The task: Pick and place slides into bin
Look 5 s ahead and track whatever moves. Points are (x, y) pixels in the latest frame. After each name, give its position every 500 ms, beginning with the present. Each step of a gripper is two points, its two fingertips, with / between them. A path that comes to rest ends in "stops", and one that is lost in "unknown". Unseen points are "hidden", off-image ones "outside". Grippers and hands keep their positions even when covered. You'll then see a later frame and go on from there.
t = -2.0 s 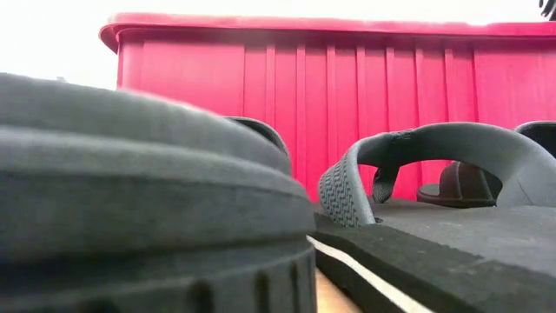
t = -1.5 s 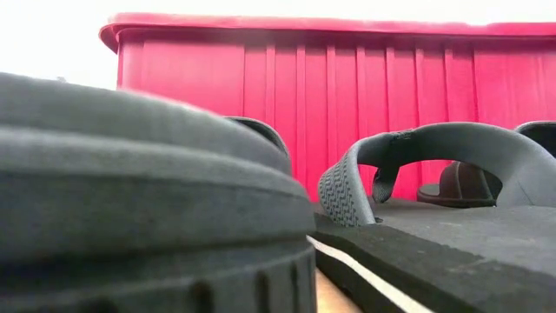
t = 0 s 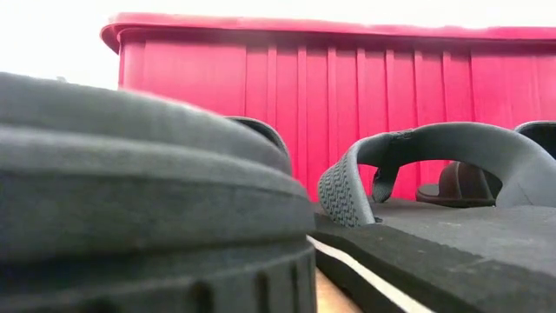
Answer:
brown slide: (473, 184) (473, 184) (480, 184) (491, 184) stops
right gripper: outside outside outside outside outside outside outside outside (400, 23)/(405, 23) (403, 67)/(422, 67) (405, 94)/(428, 94)

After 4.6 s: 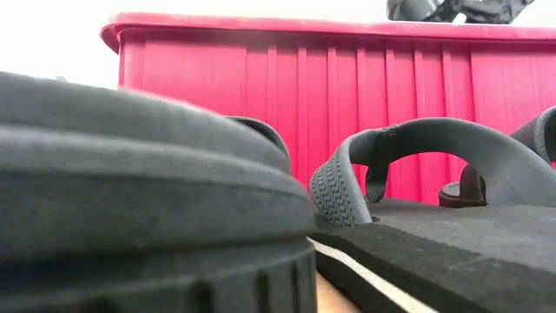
right gripper: (404, 78)/(426, 78) (405, 99)/(429, 99) (407, 119)/(431, 119) (408, 139)/(434, 139) (408, 139)/(434, 139) (408, 139)/(434, 139) (408, 139)/(434, 139) (408, 139)/(434, 139) (408, 139)/(434, 139) (408, 130)/(434, 130) (395, 70)/(426, 70)

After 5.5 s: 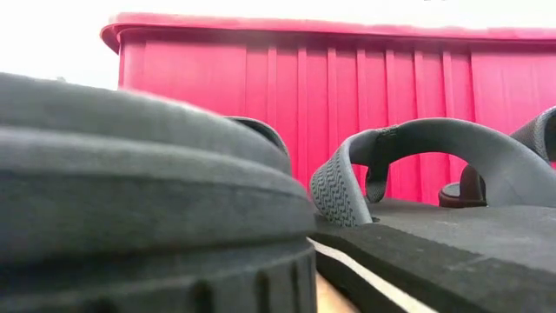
left gripper: outside outside outside outside outside outside (4, 156)/(43, 156) (7, 158)/(42, 158) (12, 161)/(41, 161) (16, 165)/(39, 165) (18, 143)/(36, 143)

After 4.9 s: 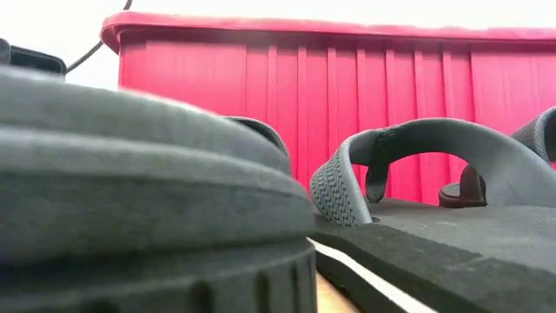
dark gray slide: hidden (39, 74) hidden hidden (288, 0) (293, 10) (328, 14) (335, 14) (335, 15) (330, 17) (323, 20)
left gripper: (17, 161)/(35, 161) (22, 74)/(43, 74) outside outside outside outside (292, 18)/(307, 14) (295, 19)/(313, 16) (295, 19)/(314, 17) (292, 18)/(310, 15) (288, 16)/(305, 11)

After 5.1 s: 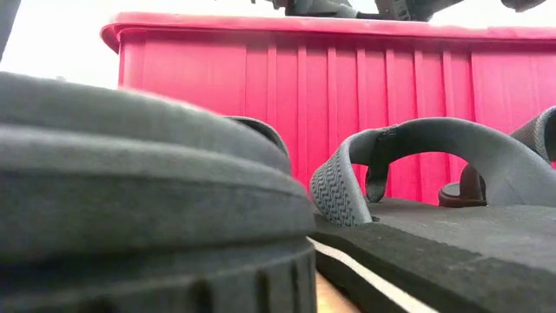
left gripper: (287, 16)/(304, 10) (285, 14)/(329, 3) outside outside outside outside outside outside outside outside outside
right gripper: (347, 16)/(365, 30) (355, 35)/(379, 45) (369, 47)/(395, 54) (387, 55)/(413, 60) (400, 57)/(426, 61) (404, 61)/(430, 65) (356, 35)/(382, 39) (341, 23)/(367, 29) (397, 25)/(410, 24) (407, 29)/(424, 28) (405, 46)/(428, 46)

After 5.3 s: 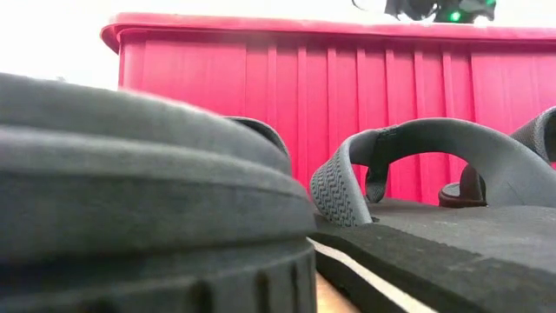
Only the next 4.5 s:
red plastic bin: (350, 119) (353, 119) (356, 119) (359, 119) stops
right gripper: (404, 57)/(430, 57) (400, 67)/(426, 67) (395, 77)/(421, 77) (391, 87)/(417, 87) (391, 86)/(417, 86) (391, 79)/(417, 79) (384, 54)/(410, 57) outside outside outside

